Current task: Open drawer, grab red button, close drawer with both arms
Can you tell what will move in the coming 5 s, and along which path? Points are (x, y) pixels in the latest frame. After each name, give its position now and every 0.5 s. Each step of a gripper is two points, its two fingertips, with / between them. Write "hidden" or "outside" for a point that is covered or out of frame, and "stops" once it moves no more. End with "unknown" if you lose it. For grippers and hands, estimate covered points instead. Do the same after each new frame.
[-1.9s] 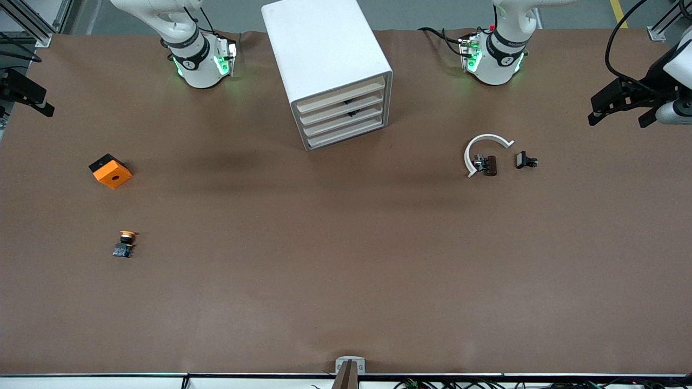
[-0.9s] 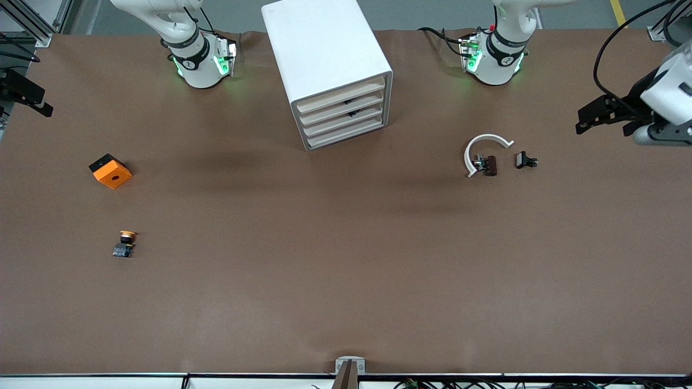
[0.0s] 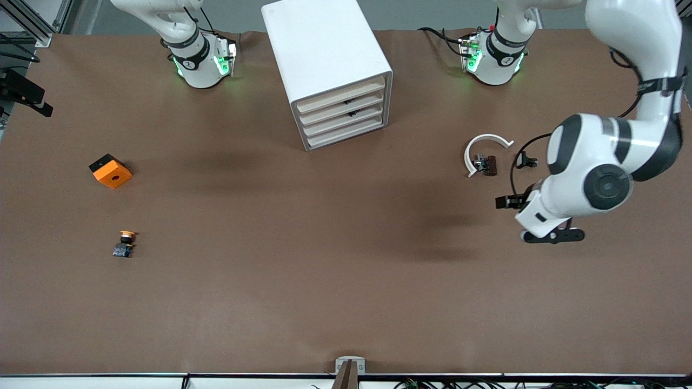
robot's left gripper: (502, 205)/(536, 203) (462, 216)/(491, 203) (423, 216)/(440, 192) (404, 188)/(412, 160) (388, 148)/(393, 124) (383, 123)/(385, 109) (375, 114)/(377, 102) (376, 106)/(377, 96) (374, 93)/(375, 89) (374, 92)/(375, 91) (376, 97)/(376, 95)
robot's right gripper: (4, 114)/(50, 113) (1, 113)/(47, 112) (30, 139)/(72, 139) (42, 159)/(81, 159) (41, 158)/(79, 159) (36, 158)/(75, 160) (60, 159)/(98, 166) (104, 154)/(137, 169) (140, 151)/(171, 170) (181, 144)/(211, 166) (249, 145)/(274, 169)

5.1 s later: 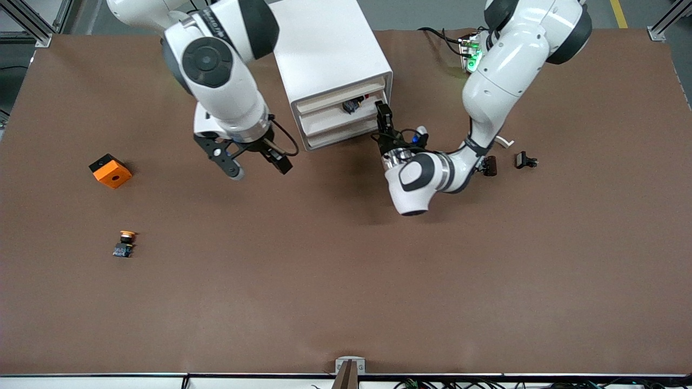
white drawer: (335, 91) (340, 102) (345, 114) (349, 126) stops
red push button: (356, 103) (362, 114) (367, 125) (372, 136) (374, 140) (374, 140) (374, 140) (374, 140) (374, 140) (374, 140) (359, 147)
robot's left gripper: (377, 101)/(377, 99) (386, 119)/(386, 117) (388, 128)/(388, 126) (392, 138)/(393, 135) (394, 142)/(394, 137) (394, 148)/(396, 135) (395, 167)/(401, 147) (408, 177)/(419, 152) (419, 195)/(436, 170) (435, 211)/(452, 186) (432, 223)/(450, 199)
robot's right gripper: (257, 144)/(282, 168) (293, 135)/(316, 159) (320, 121)/(343, 143) (336, 125)/(359, 146) (349, 132)/(371, 154) (353, 137)/(374, 157) (354, 138)/(375, 158) (357, 136)/(378, 155) (357, 137)/(379, 156) (361, 141)/(376, 155) (364, 144)/(374, 153)

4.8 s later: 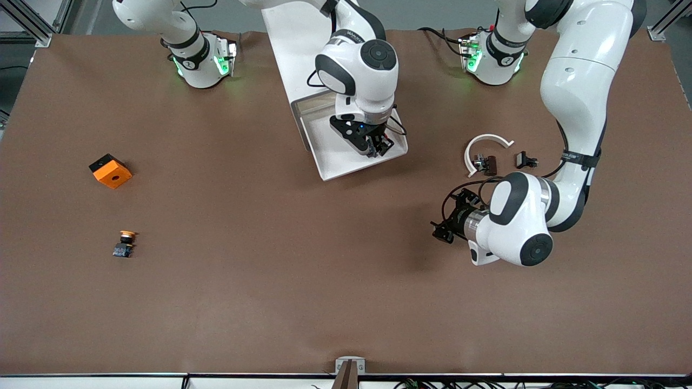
white drawer: (351, 131) (351, 131) (351, 131) (351, 131) (351, 131) (351, 131) (351, 131) (351, 131) (350, 126) (344, 111) (338, 95)
red push button: (374, 140) (339, 156) (303, 172) (263, 191) (196, 225) (156, 231) (139, 238) (149, 245) (154, 246) stops
robot's left gripper: (433, 222)/(450, 197) (438, 230)/(458, 207) (441, 235)/(465, 215) (416, 232)/(443, 216) (396, 222)/(424, 210) (390, 214)/(419, 204) (377, 202)/(405, 192) (365, 191)/(393, 181) (355, 175)/(382, 163) (345, 157)/(372, 145) (336, 143)/(362, 131)
robot's right gripper: (362, 142)/(376, 154) (364, 146)/(374, 154) (335, 157)/(346, 166) (253, 197)/(267, 203) (188, 233)/(202, 235) (137, 243)/(150, 243) (132, 244)/(145, 245) (141, 251)/(154, 252) (147, 252)/(159, 254) stops

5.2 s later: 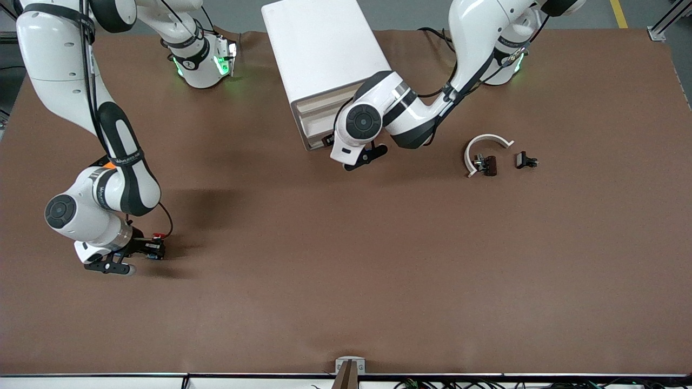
robot's left gripper: (332, 138)/(358, 126) (326, 132)/(351, 118) (323, 129)/(347, 114) (325, 129)/(349, 114) (341, 172)/(364, 153) (406, 208)/(428, 184) (455, 210)/(480, 186) (501, 186)/(535, 171) (558, 153)/(598, 149) (581, 139)/(621, 136) (595, 133)/(638, 131)
robot's right gripper: (149, 252)/(160, 254) (148, 252)/(163, 253) (135, 254)/(162, 257) (110, 250)/(141, 251) (65, 225)/(102, 226) (44, 203)/(84, 205) (46, 202)/(86, 203) (29, 195)/(72, 196) (4, 153)/(50, 154) (9, 133)/(54, 133) (10, 106)/(54, 106)

